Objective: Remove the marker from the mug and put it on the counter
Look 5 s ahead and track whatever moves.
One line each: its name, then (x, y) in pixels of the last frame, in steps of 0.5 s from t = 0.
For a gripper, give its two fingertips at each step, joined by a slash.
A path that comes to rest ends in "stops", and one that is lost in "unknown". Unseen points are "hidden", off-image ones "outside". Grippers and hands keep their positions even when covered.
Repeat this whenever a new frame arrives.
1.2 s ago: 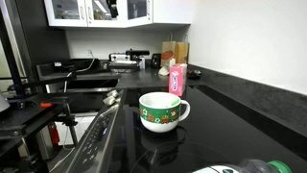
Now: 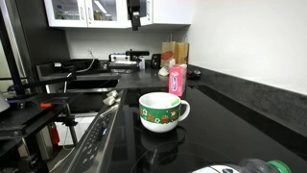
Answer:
green and white marker: (163, 111) (163, 111) (163, 111) (163, 111) (163, 111) (163, 111) (164, 111) (163, 98) (153, 60) (151, 58) (147, 80)
gripper: (139, 27)/(136, 30) (157, 55)/(153, 54) (161, 78)/(158, 74) (157, 94)/(156, 88) (162, 102)/(160, 95) (166, 115)/(164, 106) (167, 114)/(166, 111) (169, 96)/(167, 94) (158, 59)/(157, 59) (152, 56)/(152, 56) (150, 83)/(151, 81)

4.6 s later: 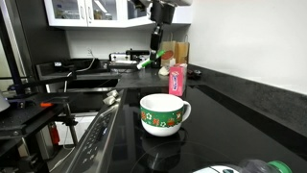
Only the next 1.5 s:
green and white marker: (151, 60) (147, 85) (145, 90) (144, 94)
gripper: (153, 61)/(154, 60) (148, 87)/(149, 85) (144, 91)/(145, 90) (155, 84)/(155, 79)

